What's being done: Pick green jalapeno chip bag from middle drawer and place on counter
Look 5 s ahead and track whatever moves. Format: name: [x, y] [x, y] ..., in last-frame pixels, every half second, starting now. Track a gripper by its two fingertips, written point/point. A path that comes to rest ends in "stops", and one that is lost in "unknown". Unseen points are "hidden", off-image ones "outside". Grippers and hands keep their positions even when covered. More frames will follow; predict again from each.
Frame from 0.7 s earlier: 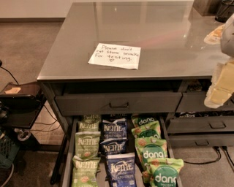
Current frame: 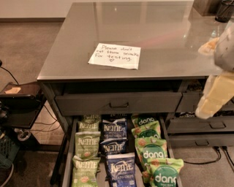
robot gripper with yellow fingers: [202, 115]/[200, 51] [173, 134]/[175, 74] [145, 152]/[150, 97] [132, 157]/[140, 104] [125, 165]/[133, 114] [118, 175]/[125, 126] [106, 179]/[112, 134] [97, 181]/[102, 140] [91, 184]/[97, 145] [90, 185]/[95, 148] [89, 183]/[93, 153]

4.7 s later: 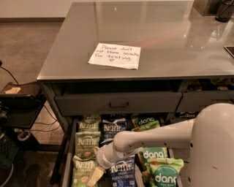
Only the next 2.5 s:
green Kettle jalapeno chip bag: [87, 146] [87, 149] [86, 152] stops
robot gripper with yellow fingers: [89, 186]/[95, 149] [89, 182]/[93, 155] [88, 178]/[90, 161] [87, 173]/[88, 166] [88, 168]/[89, 164] [90, 164]/[90, 160]

